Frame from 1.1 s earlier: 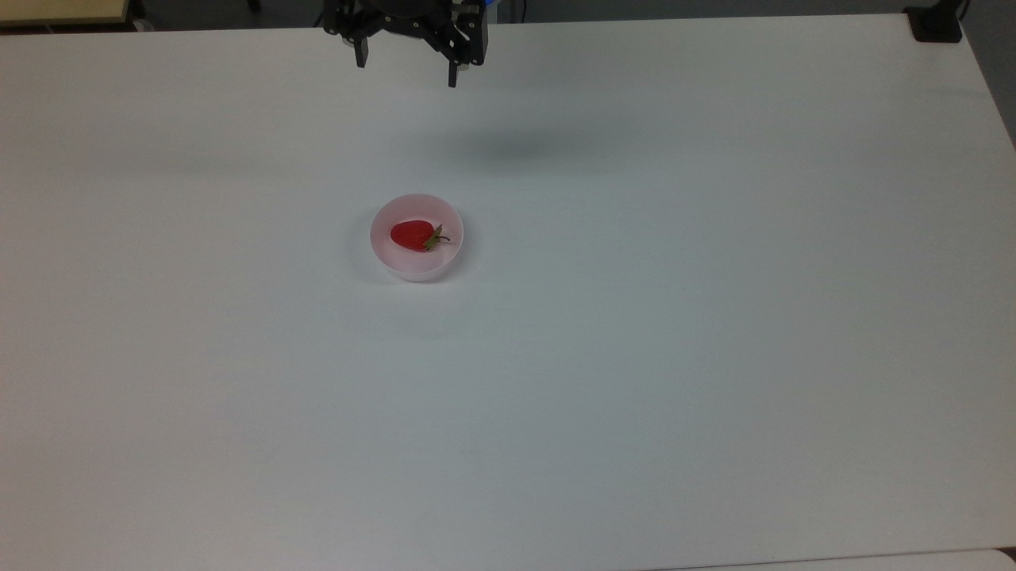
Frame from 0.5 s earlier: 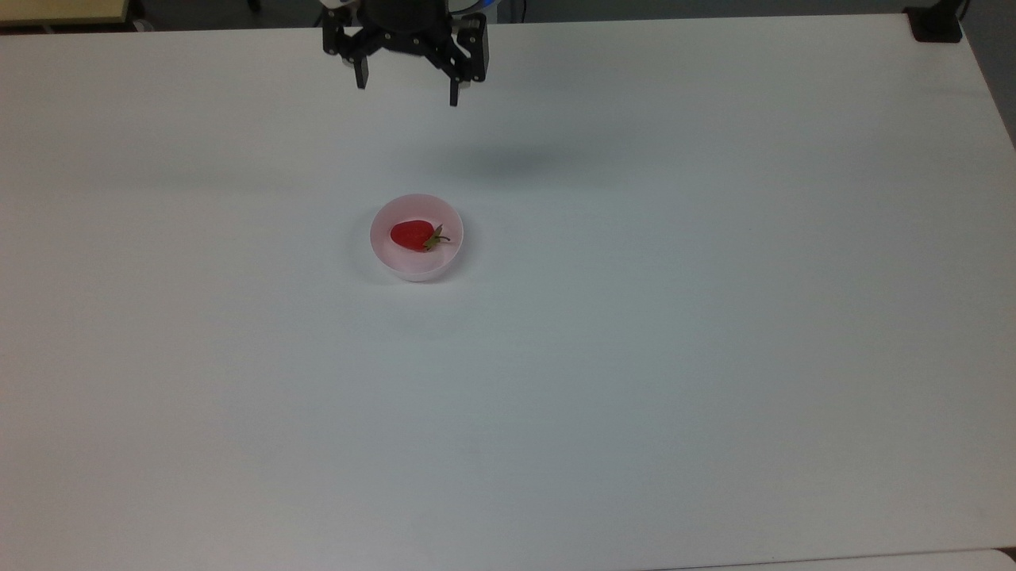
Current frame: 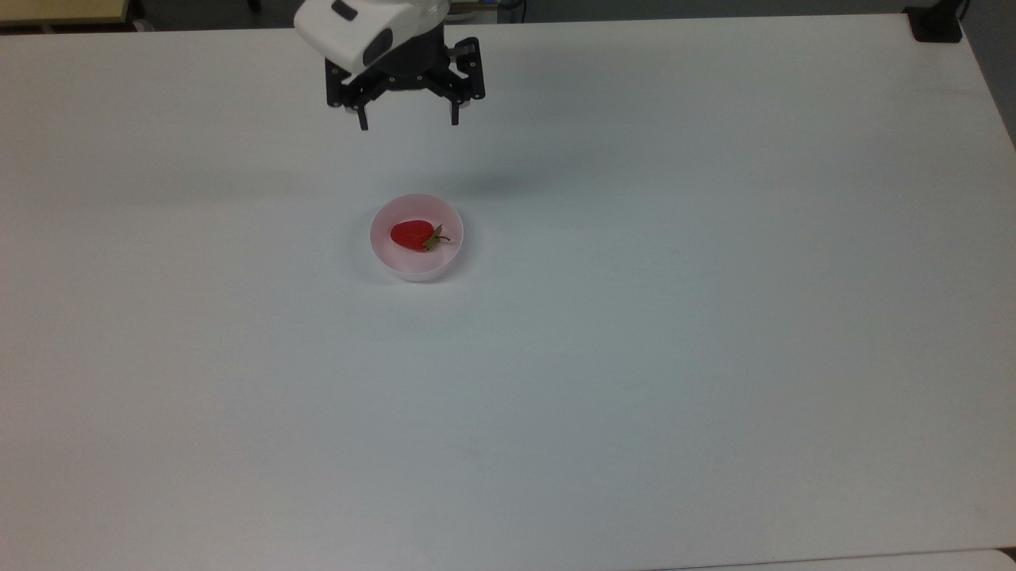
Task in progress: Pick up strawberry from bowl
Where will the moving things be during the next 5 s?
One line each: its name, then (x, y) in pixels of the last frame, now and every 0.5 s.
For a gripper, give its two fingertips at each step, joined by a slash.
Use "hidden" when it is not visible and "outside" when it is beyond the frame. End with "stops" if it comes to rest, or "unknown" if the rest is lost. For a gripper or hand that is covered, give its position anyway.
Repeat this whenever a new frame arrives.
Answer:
red strawberry: (417, 236) (417, 236) (417, 236) (418, 235) (419, 233) (419, 233) (417, 233) (412, 234) (410, 235) (391, 219) (351, 199)
gripper: (366, 123)/(448, 120) (364, 191)/(435, 165) (369, 231)/(420, 189) (382, 244)/(423, 205) (385, 245)/(422, 208) (390, 251)/(425, 216) (402, 259)/(431, 228) (407, 258)/(427, 237) (397, 261)/(419, 241) (379, 243)/(405, 224) (339, 221)/(370, 204)

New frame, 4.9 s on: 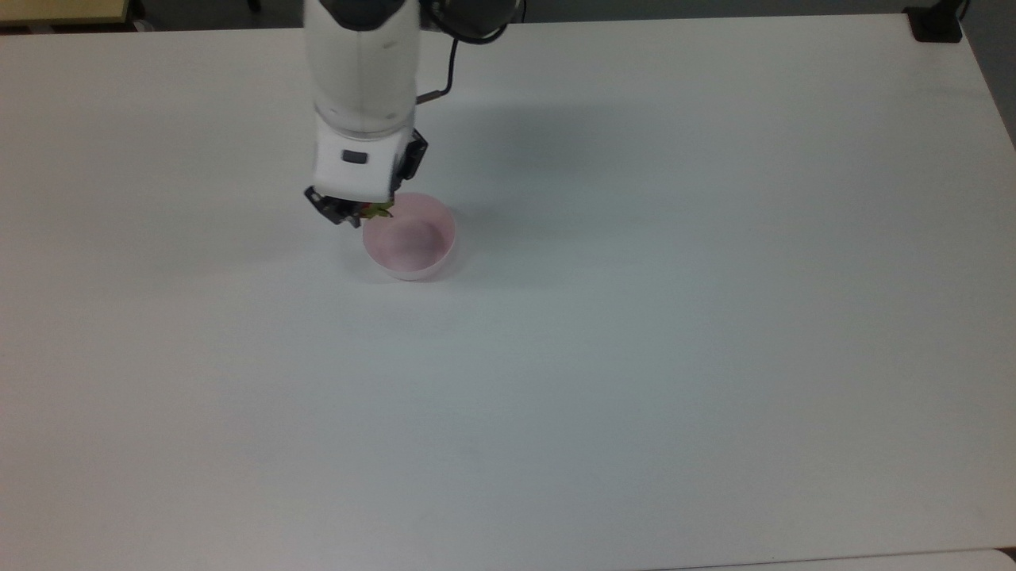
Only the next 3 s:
red strawberry: (364, 200) (296, 201) (256, 240) (226, 252) (209, 258) stops
gripper: (353, 223)/(382, 205) (278, 218)/(311, 206) (241, 252)/(275, 247) (195, 264)/(228, 268) (171, 258)/(236, 266) (188, 200)/(266, 215) (301, 119)/(385, 135)

